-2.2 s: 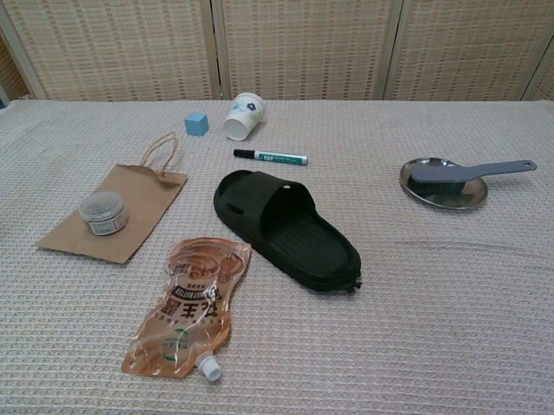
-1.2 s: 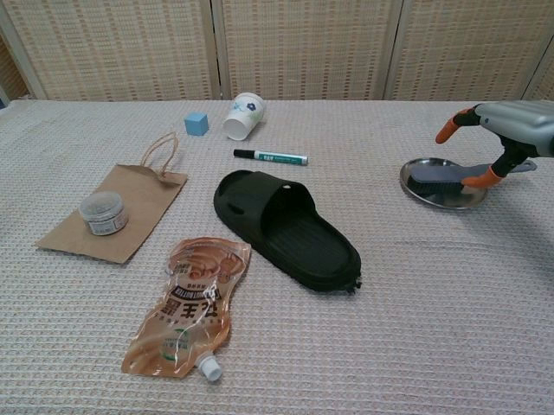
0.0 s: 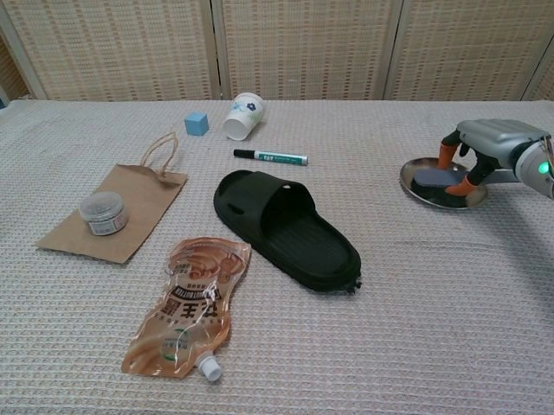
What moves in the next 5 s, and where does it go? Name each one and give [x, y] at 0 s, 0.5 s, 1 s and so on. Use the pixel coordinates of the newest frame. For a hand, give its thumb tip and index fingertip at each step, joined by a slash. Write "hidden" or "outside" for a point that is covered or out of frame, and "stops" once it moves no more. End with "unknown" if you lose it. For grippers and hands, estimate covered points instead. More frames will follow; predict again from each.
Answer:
gray shoe brush: [463, 180] [459, 176] [456, 163] [451, 132] [402, 134] [357, 146] [336, 157] [317, 161] [304, 164] [316, 168] [299, 165]
black slipper: [287, 229] [287, 229] [287, 229] [287, 229] [287, 229] [287, 229] [287, 229] [285, 228] [283, 226] [280, 225] [276, 222]
left robot hand: outside outside outside [23, 183]/[64, 125] [138, 231]/[198, 180] [197, 248]/[254, 201] [214, 252]/[268, 208] [219, 256]/[272, 214] [218, 255]/[271, 213] stops
right robot hand: [447, 190]/[442, 167] [441, 187]/[437, 164] [439, 174]/[434, 151] [434, 145]/[428, 122] [386, 145]/[380, 123] [344, 156]/[338, 135] [325, 168]/[318, 147] [307, 173]/[299, 152] [287, 172]/[279, 149] [294, 175]/[286, 150] [280, 174]/[271, 149]

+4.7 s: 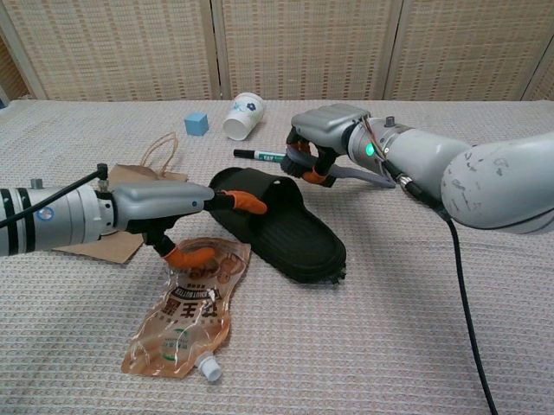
gray shoe brush: [327, 169] [280, 162] [282, 164] [284, 163] [286, 162] [310, 149] [357, 101] [430, 104] [462, 163] [467, 179] [474, 178]
left robot hand: [213, 252]/[265, 209] [217, 254]/[270, 212] [216, 252]/[268, 210] [214, 250]/[267, 209] [209, 244]/[262, 202] [200, 238]/[252, 195] [173, 218]/[224, 170] [132, 215]/[185, 163] [108, 230]/[161, 179] [104, 236]/[157, 187] [103, 233]/[154, 186]
right robot hand: [305, 176]/[296, 151] [263, 173]/[254, 147] [265, 180]/[260, 152] [266, 177]/[259, 150] [267, 177]/[261, 150] [285, 158]/[277, 135] [332, 111]/[322, 94] [404, 113]/[396, 103] [434, 171]/[423, 158] [441, 192]/[422, 176] [455, 194]/[417, 159]

